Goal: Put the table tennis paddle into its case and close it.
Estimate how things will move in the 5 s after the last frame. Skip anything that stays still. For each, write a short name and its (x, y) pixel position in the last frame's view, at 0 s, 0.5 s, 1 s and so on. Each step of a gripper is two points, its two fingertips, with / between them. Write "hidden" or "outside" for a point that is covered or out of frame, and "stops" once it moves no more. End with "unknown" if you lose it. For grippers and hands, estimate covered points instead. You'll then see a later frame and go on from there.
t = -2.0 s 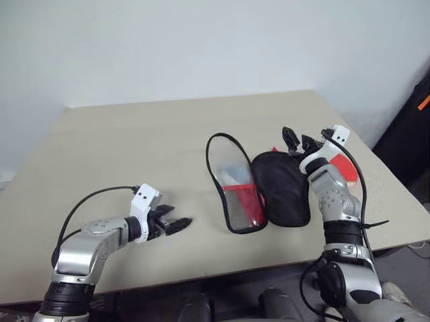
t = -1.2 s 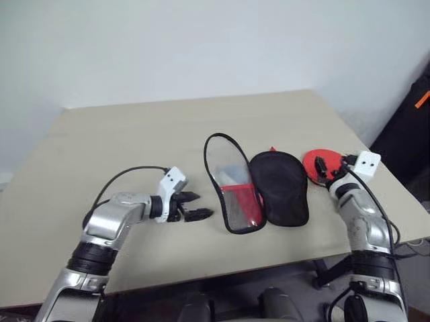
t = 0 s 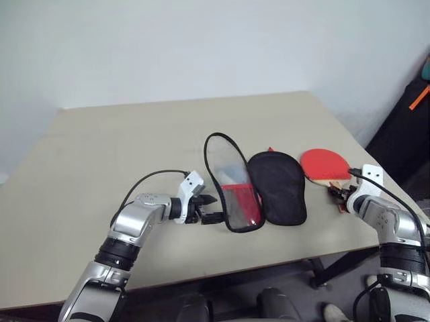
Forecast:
red table tennis paddle: (328, 174) (328, 169) (307, 168) (283, 177) (278, 179) (278, 179) (279, 179) (279, 179) (279, 180) (273, 189) (251, 202)
red and black paddle case with clear lid: (255, 185) (254, 186) (255, 186) (257, 186) (258, 184) (268, 184) (282, 185) (282, 186) (282, 188) (275, 197) (251, 211)
blue plush zipper charm: (230, 176) (230, 176) (231, 176) (232, 176) (234, 175) (234, 174) (235, 174) (235, 173) (235, 174) (229, 179) (212, 185)
left gripper: (229, 217)/(218, 200) (227, 215)/(215, 199) (228, 215)/(215, 199) (229, 215)/(216, 199) (231, 215)/(219, 198) (255, 208)/(241, 191) (286, 204)/(270, 190) (292, 207)/(280, 197) (289, 210)/(282, 205) (266, 220)/(261, 217) (231, 237)/(227, 234)
right gripper: (329, 188)/(340, 188) (327, 184)/(337, 182) (305, 187)/(317, 184) (283, 199)/(294, 195) (277, 171)/(299, 173) (302, 138)/(324, 145) (312, 131)/(333, 141) (317, 133)/(339, 145) (321, 137)/(342, 149) stops

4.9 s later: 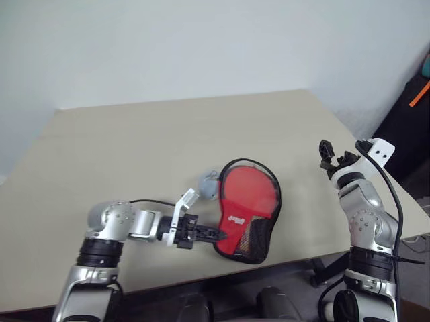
red table tennis paddle: (249, 202) (259, 205) (259, 206) (259, 208) (259, 209) (259, 210) (259, 211) (259, 211) (257, 211) stops
red and black paddle case with clear lid: (249, 210) (260, 215) (260, 216) (260, 218) (260, 219) (260, 220) (260, 221) (260, 221) (257, 221) stops
left gripper: (228, 236)/(224, 233) (244, 240)/(239, 237) (257, 232)/(250, 223) (271, 223)/(260, 209) (277, 218)/(264, 200) (277, 219)/(264, 202) (277, 220)/(264, 203) (277, 221)/(264, 204) (272, 219)/(259, 202) (266, 215)/(253, 199) (268, 217)/(254, 201)
right gripper: (323, 140)/(345, 151) (314, 141)/(337, 152) (297, 140)/(320, 146) (280, 139)/(303, 141) (254, 146)/(274, 142) (234, 161)/(251, 153) (214, 177)/(228, 164) (209, 180)/(223, 168) (204, 175)/(220, 163) (199, 170)/(215, 155) (201, 177)/(210, 159)

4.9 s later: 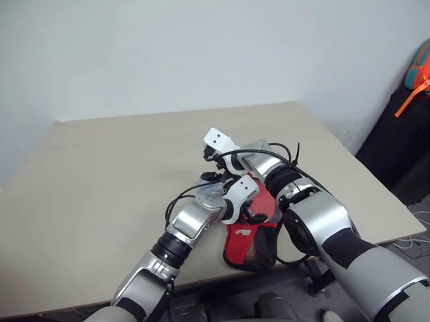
red table tennis paddle: (253, 211) (255, 213) (254, 212) (254, 212) (255, 213) (255, 213) (255, 213) (255, 212) (256, 211) (259, 210) (266, 211)
red and black paddle case with clear lid: (253, 221) (255, 223) (255, 222) (255, 222) (255, 223) (255, 223) (255, 223) (255, 222) (255, 221) (258, 220) (265, 220)
blue plush zipper charm: (210, 188) (212, 189) (211, 189) (210, 188) (208, 191) (200, 199) (204, 192) (220, 174) (234, 162) (251, 156) (274, 155)
left gripper: (267, 217)/(254, 201) (270, 219)/(256, 202) (267, 215)/(253, 199) (266, 213)/(252, 197) (266, 224)/(251, 207) (267, 228)/(253, 211) (268, 227)/(254, 211) (267, 224)/(253, 209) stops
right gripper: (201, 176)/(209, 159) (204, 181)/(212, 161) (214, 161)/(228, 149) (216, 159)/(233, 149) (204, 180)/(220, 169) (196, 195)/(213, 185) (203, 187)/(212, 182) (217, 167)/(224, 168) (230, 155)/(235, 159) (247, 146)/(252, 151) (271, 146)/(276, 151)

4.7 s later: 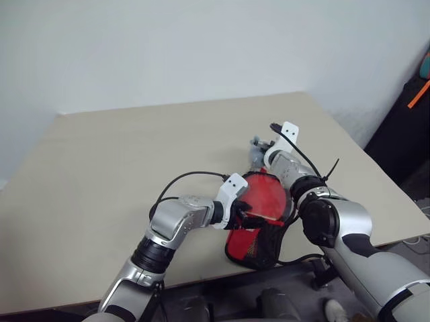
red table tennis paddle: (260, 210) (269, 211) (278, 213) (289, 216) (288, 215) (289, 216) (292, 218) (298, 220) stops
red and black paddle case with clear lid: (260, 219) (269, 220) (277, 221) (287, 223) (286, 223) (287, 223) (290, 225) (294, 226) stops
blue plush zipper charm: (260, 153) (284, 157) (307, 161) (326, 170) (322, 169) (324, 172) (340, 183) (366, 198) (361, 217) (356, 236) (331, 255)
left gripper: (266, 221)/(252, 207) (268, 223)/(253, 208) (269, 224)/(253, 210) (272, 222)/(258, 208) (293, 198)/(278, 179) (296, 216)/(282, 200) (302, 222)/(289, 206) (304, 227)/(291, 211) stops
right gripper: (256, 142)/(261, 148) (281, 148)/(286, 154) (306, 154)/(311, 160) (328, 165)/(332, 171) (323, 163)/(327, 169) (326, 167)/(330, 173) (343, 179)/(345, 185) (372, 194)/(371, 199) (362, 210)/(369, 221) (355, 231)/(362, 238) (334, 250)/(334, 259)

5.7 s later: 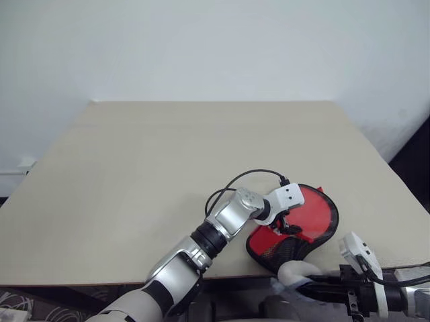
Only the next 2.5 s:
blue plush zipper charm: (296, 281) (299, 261) (300, 250) (294, 252) (273, 287) (279, 295)
left gripper: (302, 229)/(290, 213) (299, 228)/(287, 211) (295, 227)/(284, 210) (285, 219)/(274, 203) (252, 191)/(238, 177) (224, 187)/(211, 172)
right gripper: (304, 277)/(296, 288) (307, 246)/(297, 254) (307, 227)/(297, 237) (307, 208)/(296, 221) (308, 187)/(295, 198) (305, 168)/(293, 177)

